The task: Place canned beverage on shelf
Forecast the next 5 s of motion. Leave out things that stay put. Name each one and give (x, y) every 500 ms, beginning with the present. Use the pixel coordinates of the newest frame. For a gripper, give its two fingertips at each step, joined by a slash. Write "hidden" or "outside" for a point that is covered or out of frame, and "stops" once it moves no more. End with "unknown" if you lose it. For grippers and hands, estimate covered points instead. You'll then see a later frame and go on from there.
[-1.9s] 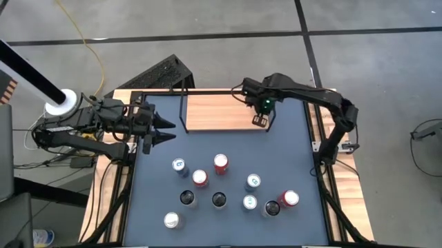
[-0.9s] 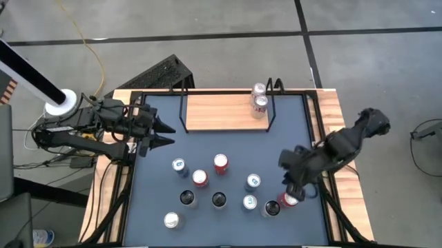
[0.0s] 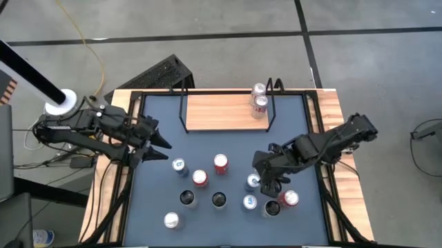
robot's left gripper: (171, 148)/(169, 157) (168, 154)/(165, 162) (162, 181)/(156, 191) (166, 209)/(163, 222) (168, 213)/(167, 226) (160, 213)/(160, 226) (154, 196)/(155, 209) (155, 199)/(157, 215) (156, 196)/(157, 213) (154, 194)/(154, 211) (154, 191)/(153, 205)
robot's right gripper: (260, 182)/(263, 171) (260, 179)/(264, 168) (250, 188)/(252, 177) (265, 192)/(265, 179) (264, 188)/(264, 175) (262, 187)/(264, 175) (257, 184)/(259, 172) (257, 186)/(259, 174) (255, 184)/(258, 172) stops

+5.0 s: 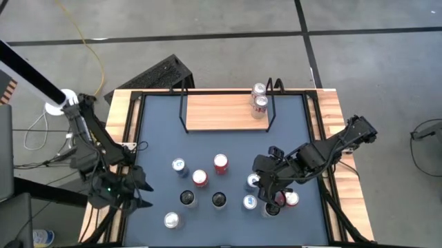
robot's left gripper: (154, 191)/(153, 205) (161, 199)/(158, 214) (169, 211)/(165, 228) (173, 209)/(171, 226) (174, 210)/(171, 227) (174, 209)/(173, 226) (170, 209)/(168, 227) (168, 205)/(167, 226) (171, 206)/(169, 228) (177, 207)/(174, 229) (175, 208)/(173, 230)

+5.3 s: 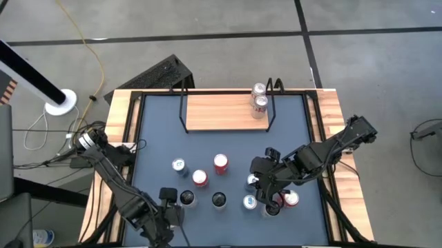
robot's left gripper: (178, 207)/(174, 230) (178, 211)/(174, 233) (179, 211)/(175, 233) (178, 212)/(173, 233) (180, 210)/(175, 231) (179, 210)/(173, 230) (177, 213)/(172, 229) (174, 212)/(171, 227) (169, 208)/(166, 225) (173, 183)/(171, 201) (196, 137)/(202, 151)
robot's right gripper: (251, 184)/(254, 173) (251, 184)/(254, 173) (250, 185)/(254, 173) (250, 185)/(253, 173) (250, 185)/(253, 173) (250, 185)/(253, 173) (250, 185)/(253, 173) (249, 185)/(253, 173) (248, 184)/(251, 172) (257, 180)/(260, 168) (280, 179)/(283, 169)

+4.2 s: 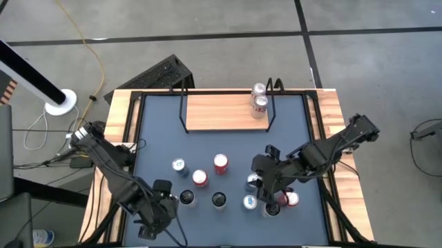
silver soda can: hidden hidden hidden (231, 123) (244, 121) (248, 118) stops
robot's left gripper: (168, 205)/(164, 222) (184, 165)/(185, 181) (205, 123)/(212, 135) (229, 115)/(234, 127) (243, 114)/(248, 126) (247, 113)/(251, 125) (245, 111)/(249, 122) (246, 112)/(249, 125) (245, 109)/(248, 122) (243, 107)/(246, 121) (238, 107)/(241, 120)
robot's right gripper: (249, 182)/(252, 170) (265, 180)/(268, 169) (282, 175)/(286, 165) (279, 172)/(283, 162) (278, 170)/(282, 161) (276, 168)/(281, 159) (275, 165)/(280, 156) stops

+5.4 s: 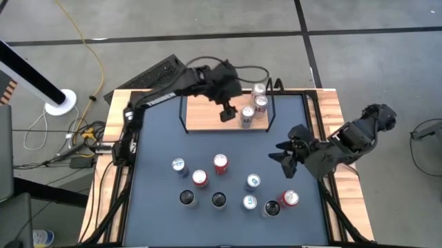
robot's left gripper: (233, 96)/(236, 110) (204, 89)/(210, 105) (183, 80)/(190, 96) (179, 83)/(186, 100) stops
robot's right gripper: (269, 154)/(276, 145) (245, 124)/(251, 118) (231, 115)/(233, 114) (231, 112)/(231, 112) (241, 117)/(241, 117) (241, 116)/(241, 116) (242, 114)/(242, 114) (240, 113)/(240, 113) (245, 96)/(245, 96) (251, 104)/(251, 104) (241, 106)/(241, 106)

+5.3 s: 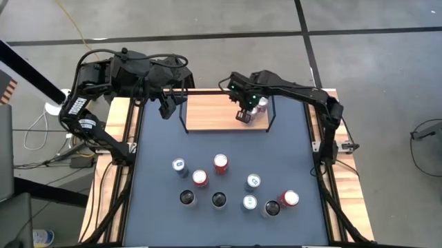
silver soda can: (251, 115) (258, 118) stops
robot's right gripper: (244, 108)/(244, 108) (252, 109)/(252, 109) (254, 109)/(254, 109) (251, 118)/(251, 118) (259, 118)/(259, 118) (258, 110)/(258, 110) (278, 100)/(278, 100) (277, 106)/(277, 106) (270, 103)/(270, 103) (268, 103)/(268, 103) (272, 101)/(272, 101)

